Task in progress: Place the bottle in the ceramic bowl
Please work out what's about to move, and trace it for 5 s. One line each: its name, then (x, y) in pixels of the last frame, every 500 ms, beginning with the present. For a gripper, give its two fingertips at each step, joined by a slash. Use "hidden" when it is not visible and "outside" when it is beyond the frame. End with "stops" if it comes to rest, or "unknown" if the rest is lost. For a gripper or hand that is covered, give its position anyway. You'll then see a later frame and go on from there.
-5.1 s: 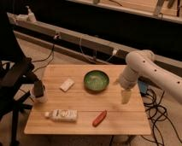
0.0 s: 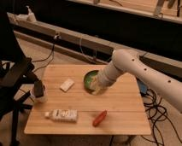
robot's right gripper: (94, 97)/(91, 87) (88, 99)/(84, 88) (87, 103)/(84, 93) (86, 104)/(83, 93) (84, 106)/(80, 92) (81, 111)/(74, 92) (73, 115)/(67, 99) (75, 113)/(70, 102) (72, 115)/(67, 104) (71, 118)/(65, 102) (71, 121)/(64, 103)

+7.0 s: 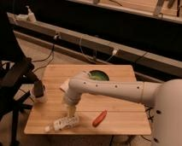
white-labeled plastic bottle: (63, 124) (63, 123) (63, 122) (64, 121) (64, 120) (64, 119) (65, 118) (65, 115) (65, 113) (64, 111) (65, 108)
robot's right gripper: (69, 119)/(62, 100) (69, 117)/(61, 97) (72, 125)/(64, 107) (70, 124)/(65, 113) (70, 122)/(66, 112) (74, 121)/(69, 111) (73, 119)/(69, 109) (73, 115)/(68, 105) (75, 112)/(72, 106) (76, 110)/(74, 105) (67, 107)/(67, 106)

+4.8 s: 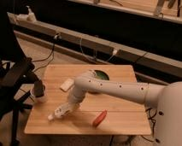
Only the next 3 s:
white-labeled plastic bottle: (64, 110) (67, 105) (72, 99) (77, 94) (77, 91) (75, 89) (74, 87)
robot's right gripper: (69, 108)/(69, 106) (69, 105)/(69, 104) (84, 96)/(84, 94) (87, 97)/(85, 90) (84, 95)/(83, 88) (85, 91)/(84, 84) (84, 91)/(84, 85)

